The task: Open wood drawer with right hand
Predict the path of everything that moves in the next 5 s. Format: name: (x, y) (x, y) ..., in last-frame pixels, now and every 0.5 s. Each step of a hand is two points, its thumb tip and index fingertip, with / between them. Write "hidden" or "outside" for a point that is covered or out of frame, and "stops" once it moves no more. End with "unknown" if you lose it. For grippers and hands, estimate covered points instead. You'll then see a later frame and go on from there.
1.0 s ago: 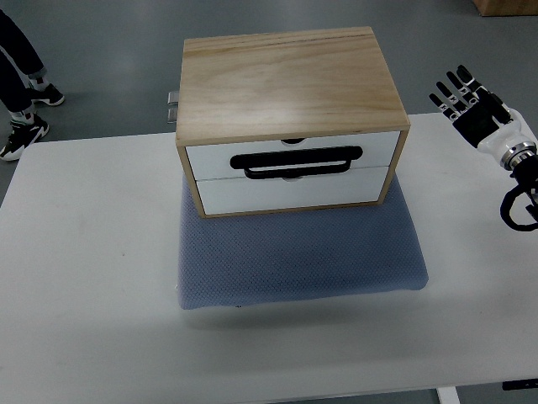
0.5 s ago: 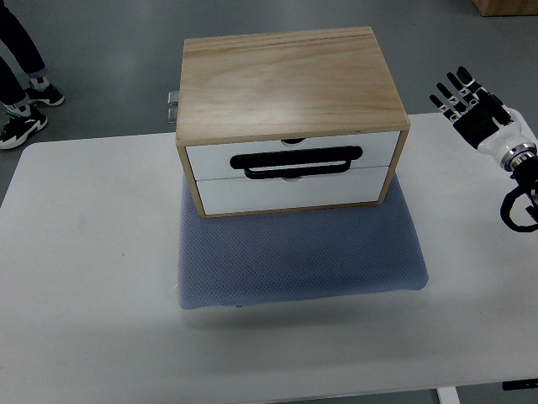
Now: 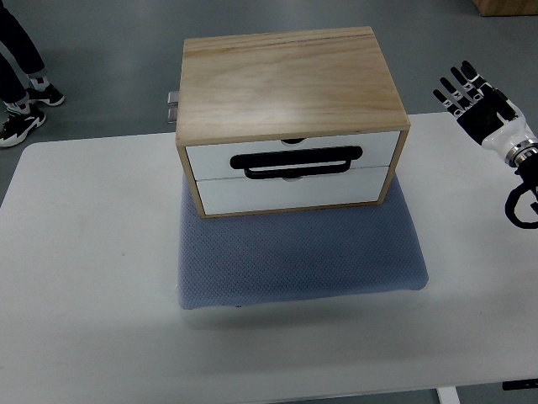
black and white robot hand: (485, 86)/(465, 62) (498, 84)/(479, 57) (501, 78)/(486, 42) (480, 61)/(484, 12) (443, 100)/(410, 32) (334, 223)/(254, 153) (333, 229)/(260, 171) (341, 211)/(281, 155) (344, 208)/(285, 154) (343, 216)/(287, 161) (343, 232)/(285, 177)

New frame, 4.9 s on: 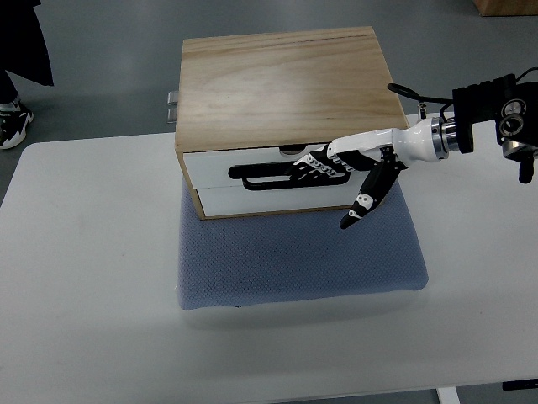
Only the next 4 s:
white-fronted wooden drawer with black handle: (293, 162) (293, 171) (295, 181) (298, 184) stops
black and white robot hand: (342, 227)/(286, 173) (345, 247)/(282, 193) (358, 272)/(287, 215) (365, 270)/(291, 212) (378, 264)/(299, 201) (422, 98)/(357, 4) outside (536, 43)/(526, 18) (478, 93)/(461, 70)

